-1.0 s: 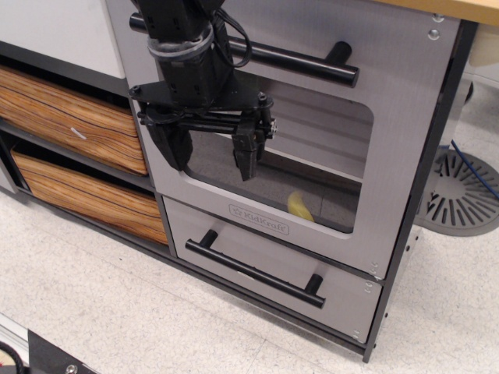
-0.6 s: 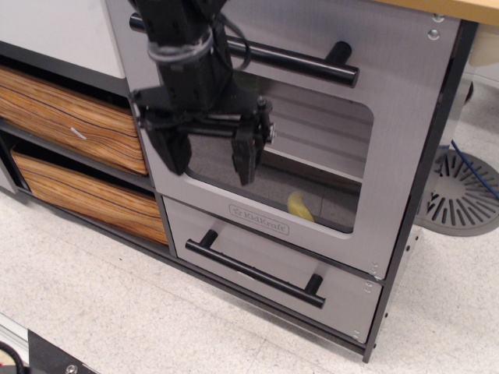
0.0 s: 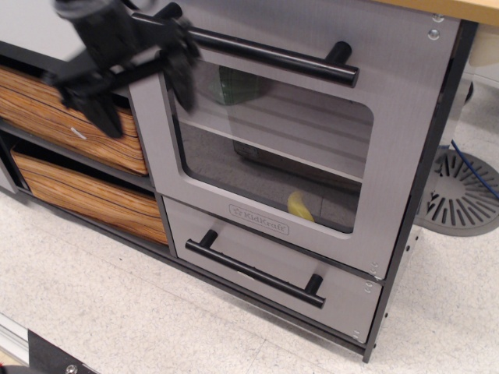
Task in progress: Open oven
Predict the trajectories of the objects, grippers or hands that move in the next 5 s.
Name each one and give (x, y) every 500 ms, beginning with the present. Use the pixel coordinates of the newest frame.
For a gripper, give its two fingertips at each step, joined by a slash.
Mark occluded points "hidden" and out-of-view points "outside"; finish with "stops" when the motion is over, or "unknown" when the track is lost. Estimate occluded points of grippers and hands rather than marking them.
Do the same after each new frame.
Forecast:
gray oven door with window and black handle: (270, 125) (270, 125) (270, 125) (270, 125) (264, 131) (258, 137) (256, 138) stops
black robot gripper: (116, 137)/(188, 110) (121, 86)/(172, 35) (151, 65)/(187, 6) (176, 75)/(203, 19) (172, 92)/(204, 37) (155, 113)/(196, 62) (118, 138)/(168, 108) (80, 163)/(140, 153) (36, 153)/(95, 149) (1, 136)/(49, 134) (0, 114)/(40, 108)

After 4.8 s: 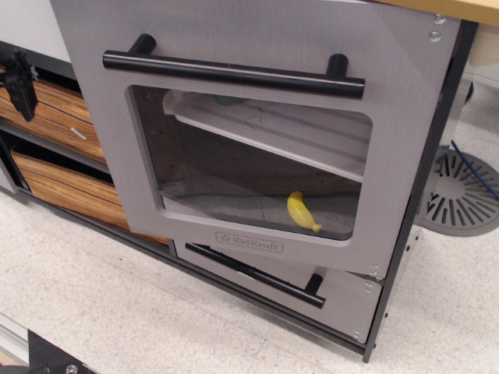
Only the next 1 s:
black robot gripper: (0, 123)/(29, 121) (6, 106)/(56, 94) (34, 110)/(84, 89)

